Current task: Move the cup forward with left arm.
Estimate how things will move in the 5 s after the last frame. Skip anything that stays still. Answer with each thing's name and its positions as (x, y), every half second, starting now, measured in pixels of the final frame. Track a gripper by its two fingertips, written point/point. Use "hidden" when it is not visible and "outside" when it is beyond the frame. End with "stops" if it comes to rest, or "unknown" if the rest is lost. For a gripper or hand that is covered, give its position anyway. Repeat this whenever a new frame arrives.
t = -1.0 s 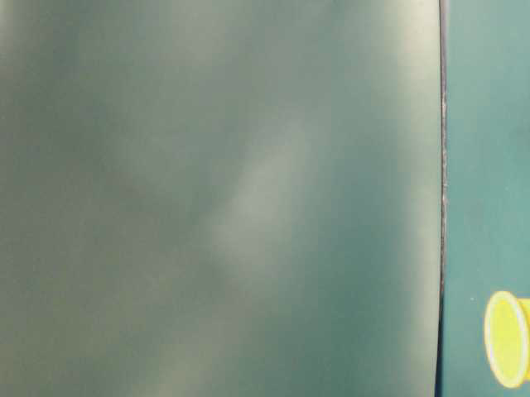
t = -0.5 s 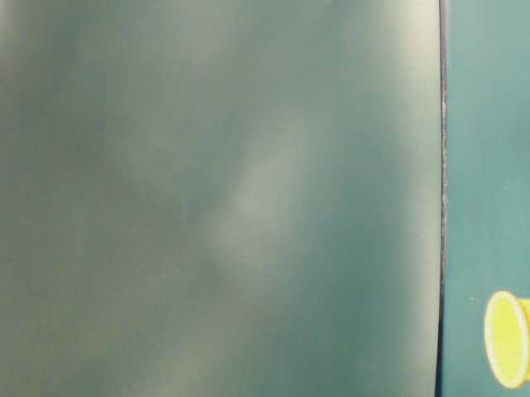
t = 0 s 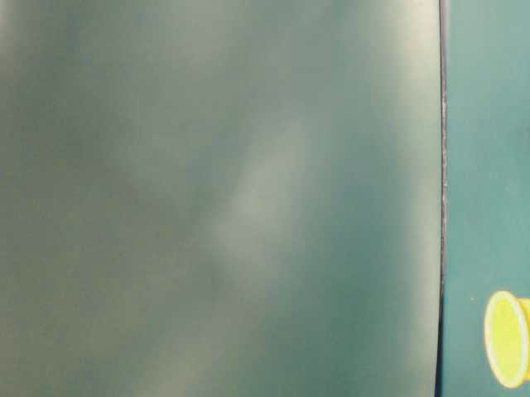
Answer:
yellow cup: (515, 339) (515, 339) (515, 339) (515, 339) (515, 336) (512, 320) (515, 317) (518, 315) hidden hidden hidden
black robot gripper: outside outside outside (476, 386)/(496, 395) (513, 358)/(528, 389) (510, 317)/(528, 349) (514, 316)/(528, 351) (517, 315)/(528, 352) outside outside outside

